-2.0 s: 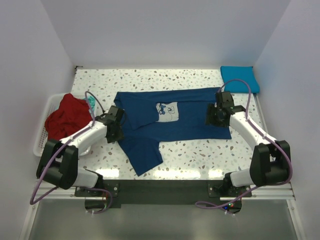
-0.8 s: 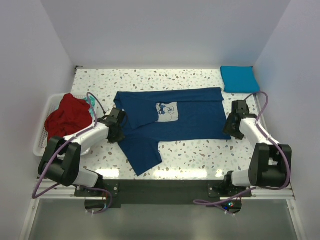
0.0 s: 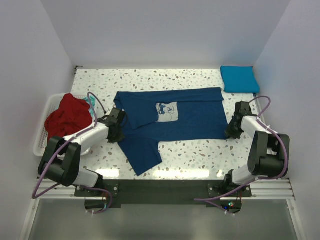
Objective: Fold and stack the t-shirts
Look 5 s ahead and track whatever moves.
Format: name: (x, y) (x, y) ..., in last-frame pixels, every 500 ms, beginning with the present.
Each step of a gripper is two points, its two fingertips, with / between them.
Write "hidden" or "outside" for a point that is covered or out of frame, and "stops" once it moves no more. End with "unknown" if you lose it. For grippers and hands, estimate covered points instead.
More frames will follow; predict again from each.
navy blue t-shirt: (167, 122) (167, 122) (167, 116) (167, 112) (166, 112) (166, 112) (166, 112) (166, 112) (168, 110) (170, 108) (171, 107)
robot's left gripper: (118, 141)/(118, 141) (119, 135)/(119, 135) (118, 118)/(118, 118) (119, 114)/(119, 114) (119, 113)/(119, 113) (111, 112)/(120, 109) (123, 131)/(132, 131) (133, 138)/(141, 138) (139, 137)/(139, 137) (138, 97)/(138, 97) (136, 91)/(136, 91)
robot's right gripper: (228, 137)/(229, 138) (231, 136)/(231, 136) (230, 118)/(230, 118) (228, 110)/(228, 110) (226, 111)/(226, 111) (220, 106)/(229, 110) (202, 117)/(214, 119) (197, 126)/(210, 127) (197, 129)/(210, 131) (194, 118)/(206, 119) (186, 112)/(197, 114)

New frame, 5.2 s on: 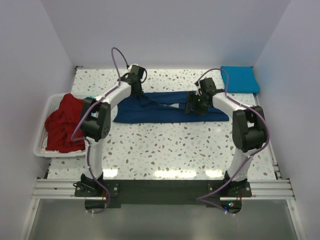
robot's left gripper: (136, 93)/(136, 93) (135, 94)/(135, 94) (135, 95)/(135, 95) (133, 95)/(133, 95) (129, 101)/(131, 101) (124, 99)/(130, 98) (122, 107)/(128, 105) (123, 105)/(129, 103) (125, 106)/(130, 105) stops
robot's right gripper: (184, 112)/(195, 114) (184, 109)/(194, 111) (195, 104)/(206, 108) (173, 102)/(182, 106) (153, 108)/(161, 112) (143, 104)/(148, 107) (143, 104)/(147, 107) (144, 105)/(144, 105) (149, 102)/(149, 102) (149, 103)/(149, 103) (155, 103)/(156, 103)

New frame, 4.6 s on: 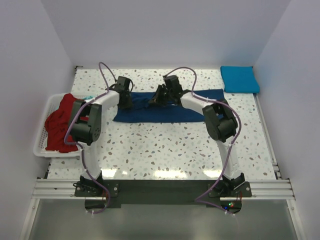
navy blue t-shirt: (171, 107) (171, 107) (171, 106) (172, 106) (173, 106) (174, 106) (171, 114) (168, 121) (167, 127) (169, 127) (166, 124)
robot's left gripper: (125, 108)/(130, 107) (125, 107)/(129, 106) (123, 103)/(130, 101) (124, 97)/(130, 95) (124, 105)/(131, 103) (123, 112)/(128, 111) (121, 114)/(125, 113) (120, 95)/(126, 93) (120, 91)/(128, 89) (140, 105)/(143, 105) (141, 99)/(145, 99)
robot's right gripper: (149, 103)/(149, 103) (156, 103)/(157, 104) (156, 100)/(160, 101) (144, 94)/(148, 96) (155, 94)/(159, 97) (181, 99)/(189, 100) (190, 119)/(199, 120) (165, 157)/(173, 152) (172, 150)/(179, 145) (175, 155)/(180, 152) (165, 160)/(169, 157)

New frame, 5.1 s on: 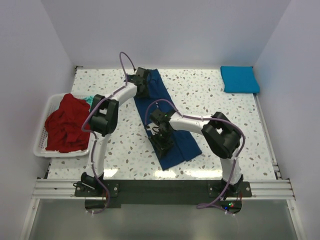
navy blue t-shirt: (165, 122) (160, 119) stops
robot's left gripper: (141, 96)/(145, 95) (137, 91)/(146, 90) (131, 82)/(141, 81) (127, 132)/(139, 131) (130, 156)/(142, 154) (134, 159)/(146, 157) (142, 162)/(149, 160) (145, 161)/(152, 160) (146, 160)/(153, 159) (145, 161)/(152, 160) (150, 161)/(150, 161)
robot's right gripper: (159, 158)/(164, 156) (150, 147)/(156, 143) (184, 149)/(191, 147) (184, 153)/(190, 152) (184, 150)/(190, 149) (185, 151)/(186, 151) stops

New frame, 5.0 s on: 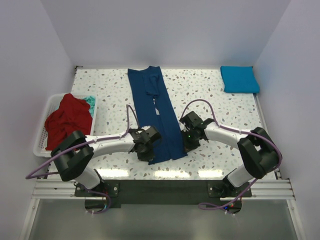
navy blue t-shirt: (158, 117) (158, 119) (158, 116) (158, 110) (158, 110) (158, 109) (158, 109) (158, 109) (156, 112) stops
robot's left gripper: (150, 161)/(150, 161) (146, 175)/(146, 175) (145, 138)/(145, 138) (139, 115)/(139, 115) (139, 116)/(139, 116) (136, 112)/(141, 112) (147, 127)/(147, 127) (147, 134)/(147, 134) (143, 138)/(143, 138) (141, 135)/(141, 135) (136, 146)/(136, 146)
robot's right gripper: (184, 152)/(184, 152) (186, 169)/(186, 169) (179, 133)/(179, 133) (176, 113)/(176, 113) (174, 113)/(174, 113) (173, 111)/(178, 110) (159, 116)/(160, 116) (156, 122)/(156, 122) (157, 94)/(160, 94) (161, 125)/(166, 125) (167, 140)/(171, 141)

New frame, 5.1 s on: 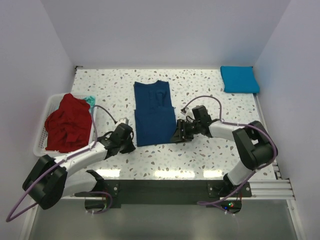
navy blue t-shirt: (155, 114) (155, 114) (155, 114) (155, 114) (155, 114) (156, 116) (157, 123) (157, 147) (157, 135) (155, 131) (155, 128)
robot's left gripper: (133, 148)/(134, 148) (128, 142)/(136, 140) (127, 143)/(136, 141) (129, 142)/(139, 141) (132, 144)/(142, 143) (139, 145)/(142, 144) (139, 155)/(139, 155) (141, 170)/(141, 170) (136, 133)/(136, 133) (136, 119)/(136, 119) (136, 118)/(136, 118)
robot's right gripper: (170, 141)/(175, 141) (174, 138)/(181, 137) (174, 140)/(181, 139) (174, 141)/(176, 140) (175, 140)/(175, 140) (175, 140)/(175, 140) (176, 154)/(176, 154) (185, 168)/(185, 168) (175, 132)/(175, 132) (171, 117)/(171, 117) (170, 112)/(171, 112)

